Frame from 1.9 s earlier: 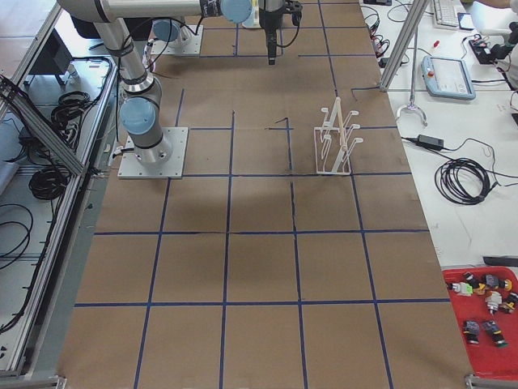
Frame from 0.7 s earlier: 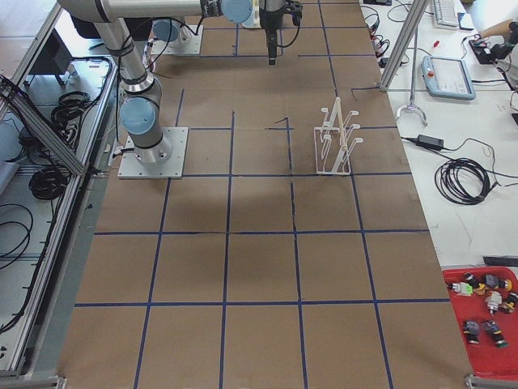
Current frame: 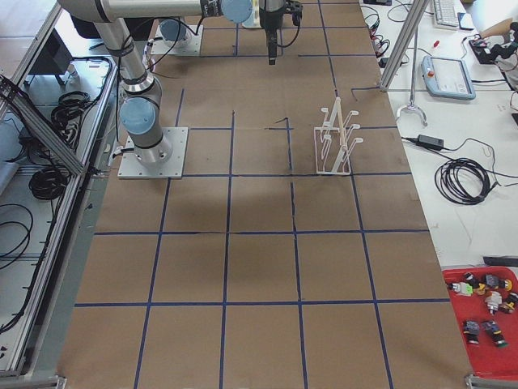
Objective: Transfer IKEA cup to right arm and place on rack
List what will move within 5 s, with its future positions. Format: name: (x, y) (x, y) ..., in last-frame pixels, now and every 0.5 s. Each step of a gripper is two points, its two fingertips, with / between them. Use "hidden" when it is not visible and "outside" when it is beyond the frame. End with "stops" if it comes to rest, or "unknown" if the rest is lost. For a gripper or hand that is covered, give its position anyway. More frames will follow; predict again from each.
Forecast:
robot's left gripper: outside outside outside outside/(273, 5) (274, 5)/(273, 13) (274, 10)/(274, 18) (275, 11)/(275, 19) (275, 15)/(275, 19) (279, 8)/(279, 9) outside outside
robot's right gripper: (271, 49)/(272, 64) (271, 49)/(272, 64) (271, 49)/(272, 65) (271, 49)/(272, 65) (271, 49)/(272, 64) (271, 49)/(272, 64) (271, 49)/(272, 64) (271, 49)/(272, 64) (271, 49)/(272, 64) (281, 45)/(282, 62) (296, 42)/(295, 62)

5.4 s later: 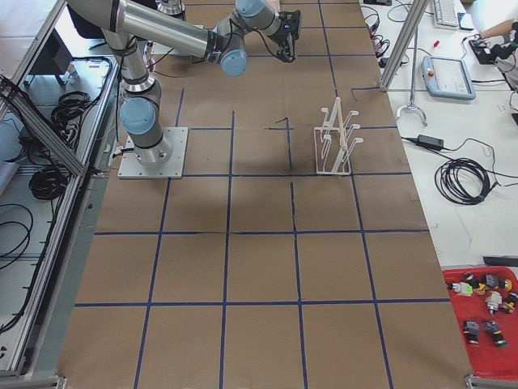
robot's left gripper: outside outside outside (287, 8)/(287, 8) (282, 11)/(281, 11) (284, 9)/(283, 9) stops
robot's right gripper: (297, 34)/(292, 57) (295, 27)/(287, 50) (297, 21)/(288, 42) (298, 23)/(287, 41) (299, 18)/(287, 36) (302, 13)/(290, 31) (302, 10)/(290, 27) (304, 7)/(292, 25) (304, 6)/(292, 23) stops

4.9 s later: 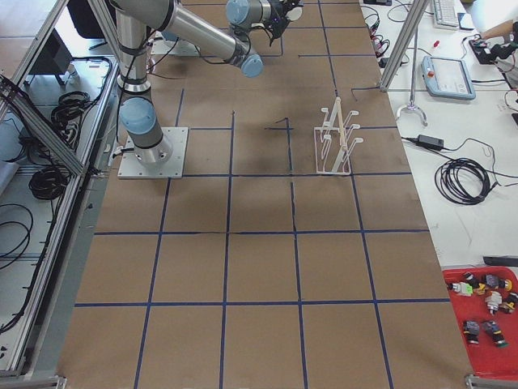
white cup: (294, 12) (294, 12) (302, 17) (325, 33) (342, 45) (360, 74) (363, 91) (360, 101) (356, 108) (354, 114) (353, 118)
robot's left gripper: (285, 8)/(283, 9) (290, 6)/(277, 7) outside outside outside/(306, 1) outside outside outside outside outside (247, 6)/(248, 14)
robot's right gripper: (302, 7)/(294, 20) (303, 7)/(294, 20) (316, 13)/(307, 26) (337, 27)/(330, 43) (353, 39)/(349, 57) (368, 65)/(367, 82) (372, 83)/(374, 98) (370, 94)/(371, 108) (365, 97)/(366, 113) (365, 92)/(366, 112) (367, 64)/(369, 85)

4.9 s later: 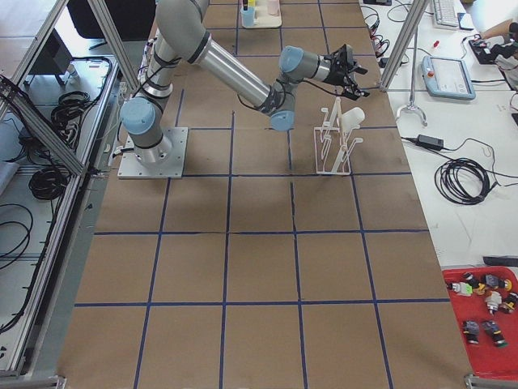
light blue cup: (248, 15) (248, 15) (248, 15) (248, 15) hidden hidden hidden hidden (302, 14) (300, 17) (296, 20)
robot's left gripper: (247, 3)/(247, 11) (249, 11)/(249, 19) (249, 14)/(249, 20) (252, 13)/(252, 13) outside outside outside outside (303, 6)/(302, 7) (288, 17)/(287, 17) (286, 17)/(285, 17)
robot's right gripper: (367, 74)/(369, 95) (360, 41)/(364, 62) (346, 22)/(346, 48) (335, 14)/(328, 40) (318, 11)/(308, 34) (311, 18)/(300, 38) (310, 20)/(299, 39) (308, 19)/(297, 38) (303, 18)/(290, 36) stops

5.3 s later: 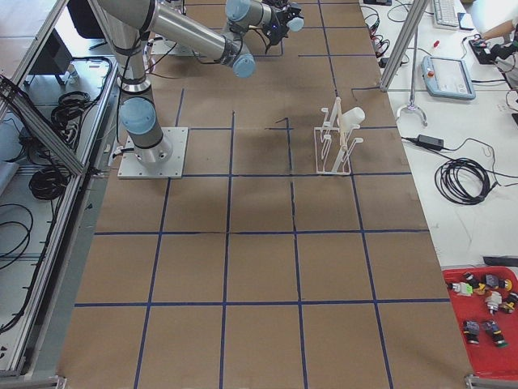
light blue cup: (295, 23) (295, 22) (296, 22) (296, 22) (296, 21) (296, 21) (296, 20) (300, 23) (319, 36) (335, 52) (344, 73)
robot's left gripper: (286, 17)/(285, 17) (285, 18)/(285, 18) (285, 18)/(285, 18) (285, 18)/(285, 18) (286, 17)/(285, 18) (290, 16)/(283, 17) (296, 9)/(280, 11) outside outside outside/(315, 1) outside
robot's right gripper: (303, 19)/(288, 36) (304, 15)/(290, 32) (306, 15)/(292, 32) (306, 16)/(292, 31) (304, 17)/(294, 29) (303, 17)/(293, 29) (303, 17)/(293, 29) (307, 19)/(297, 31) (328, 30)/(318, 44) (345, 41)/(337, 59) (353, 63)/(347, 81)

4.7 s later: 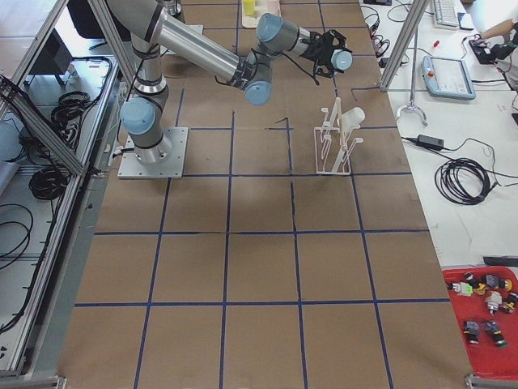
light blue cup: (341, 62) (346, 82) (359, 102) (367, 115) (367, 122) (367, 128) (364, 133) (360, 140) (356, 148) stops
robot's left gripper: outside/(304, 1) outside stops
robot's right gripper: (350, 51)/(343, 69) (355, 72)/(350, 88) (368, 93)/(366, 107) (378, 107)/(379, 120) (378, 116)/(378, 128) (378, 121)/(378, 133) (374, 125)/(374, 138) (370, 123)/(370, 140) (374, 113)/(374, 131) (362, 99)/(363, 117) (337, 82)/(339, 98)

